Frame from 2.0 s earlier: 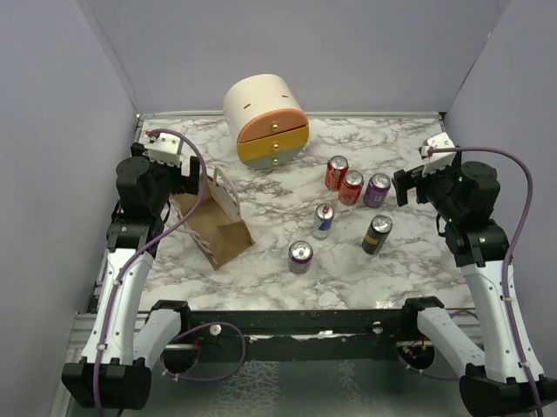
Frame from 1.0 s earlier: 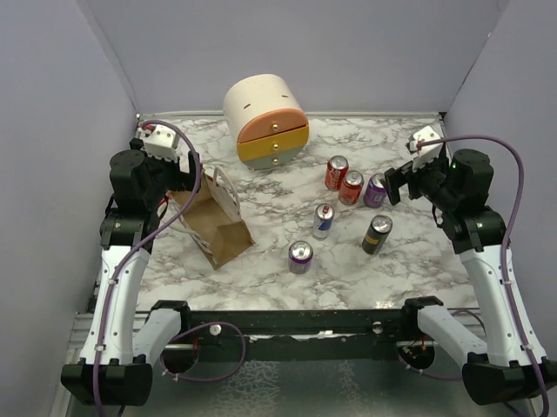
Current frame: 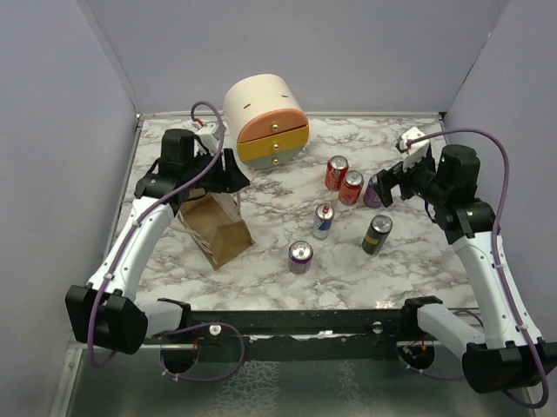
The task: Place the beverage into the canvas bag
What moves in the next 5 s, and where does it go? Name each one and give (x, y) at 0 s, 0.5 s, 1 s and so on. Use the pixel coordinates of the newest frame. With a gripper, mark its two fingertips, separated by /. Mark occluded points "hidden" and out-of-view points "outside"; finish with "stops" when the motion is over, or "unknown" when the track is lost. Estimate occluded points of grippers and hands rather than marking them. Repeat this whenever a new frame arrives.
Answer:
brown canvas bag: (215, 220) (253, 215) stops
silver and blue can: (323, 222) (323, 222) (323, 222) (323, 222) (323, 222) (323, 214) (318, 163) (286, 156) (251, 186) (247, 189) (246, 190)
robot's left gripper: (236, 180)/(249, 181) (278, 184)/(280, 186) (287, 198)/(294, 208) (263, 179)/(280, 208) (225, 162)/(249, 185) (202, 157)/(230, 177) (182, 158)/(214, 170) (193, 176)/(216, 184) (211, 185)/(215, 186) stops
robot's right gripper: (373, 183)/(401, 163) (368, 193)/(395, 172) (353, 212)/(370, 186) (327, 226)/(335, 199) (317, 228)/(323, 207) (318, 220)/(323, 205) (317, 164)/(325, 146) (275, 156)/(280, 135) (242, 188)/(245, 170) (238, 191)/(243, 175) (237, 195)/(242, 181)

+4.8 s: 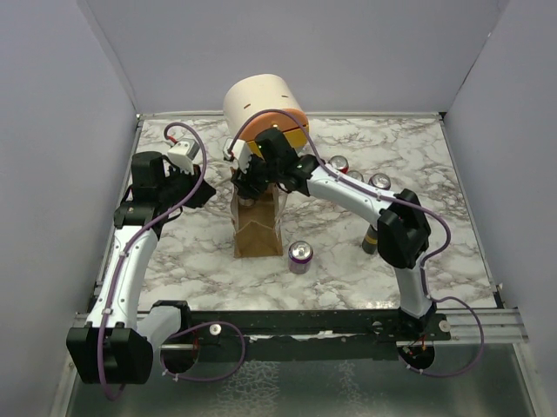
purple soda can: (300, 257) (300, 257) (300, 257) (300, 257) (300, 257) (300, 257) (300, 257) (300, 257) (300, 258) (285, 248) (260, 231)
robot's right gripper: (238, 193)/(243, 177) (236, 194)/(242, 180) (235, 195)/(242, 181) (235, 195)/(242, 181) (230, 194)/(242, 169) (243, 174)/(255, 141) (291, 237)/(287, 199) (306, 265)/(300, 232) (302, 266)/(297, 244) (294, 259)/(289, 237) (265, 239)/(259, 215)

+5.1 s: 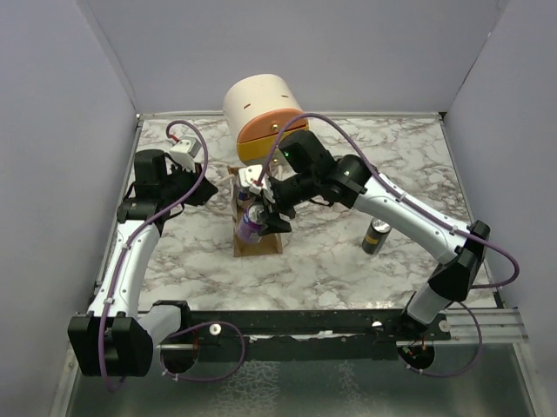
purple soda can: (252, 224) (252, 197) (260, 189) (265, 188) (267, 188) stops
robot's right gripper: (258, 231)/(253, 206) (247, 202)/(251, 179) (255, 194)/(261, 174) (260, 190)/(266, 171) (262, 191)/(268, 173) (262, 191)/(268, 174) (262, 194)/(268, 177) (261, 196)/(267, 174) (260, 197)/(267, 174) (256, 186)/(263, 162) (266, 165)/(275, 137)

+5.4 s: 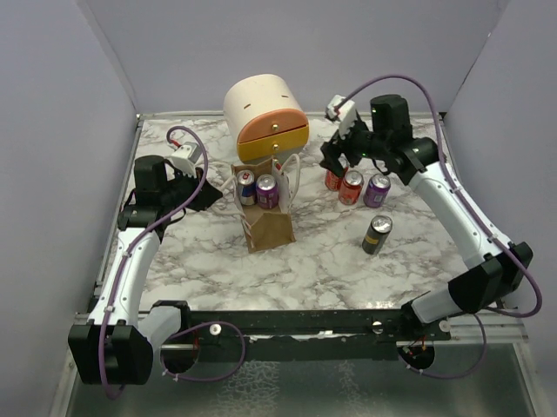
red cola can: (351, 188) (351, 188) (351, 188) (351, 188) (351, 188) (351, 188) (350, 190) (325, 169) (293, 146) (256, 168) (255, 197)
robot's right gripper: (320, 164)/(336, 140) (359, 212)/(378, 191) (365, 227)/(384, 207) (359, 201)/(378, 183) (345, 186)/(361, 169) (344, 190)/(358, 174) (345, 190)/(356, 178) (315, 182)/(324, 162) (294, 154)/(304, 130) (259, 174)/(264, 150) (257, 205)/(261, 185)

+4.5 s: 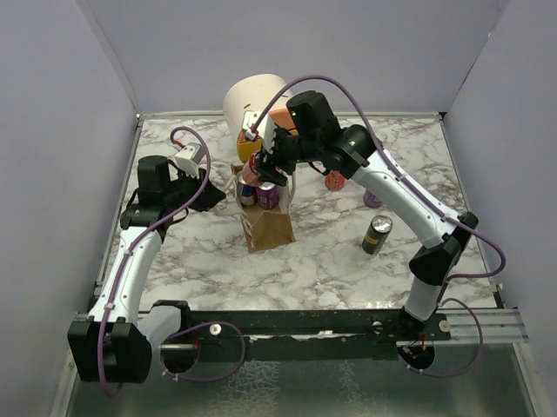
red cola can: (256, 169) (255, 197) (254, 204) stops
robot's right gripper: (258, 176)/(263, 151) (257, 205)/(261, 186) (251, 214)/(253, 196) (247, 213)/(248, 195) (245, 213)/(246, 195) (245, 214)/(246, 195) (245, 216)/(246, 194) (244, 217)/(247, 193) (243, 211)/(245, 186) (253, 196)/(256, 167) (322, 180)/(336, 152)

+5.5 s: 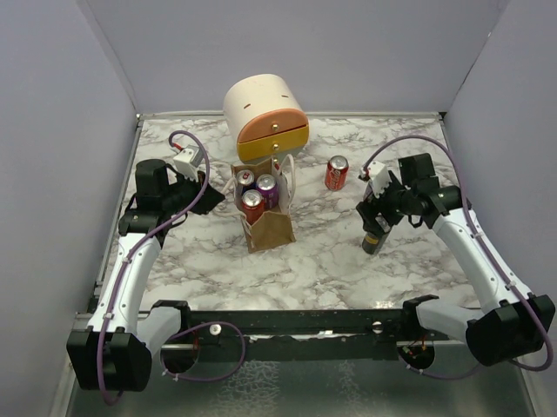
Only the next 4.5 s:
black and yellow can: (377, 235) (373, 226) (362, 204) (336, 186) (281, 191) (277, 187) (276, 193) (275, 200) stops
robot's right gripper: (364, 227)/(383, 205) (373, 236)/(388, 219) (372, 222)/(383, 209) (345, 186)/(351, 167) (284, 191)/(284, 170) (272, 181)/(277, 163) (275, 192)/(280, 175) (271, 200)/(276, 184) stops

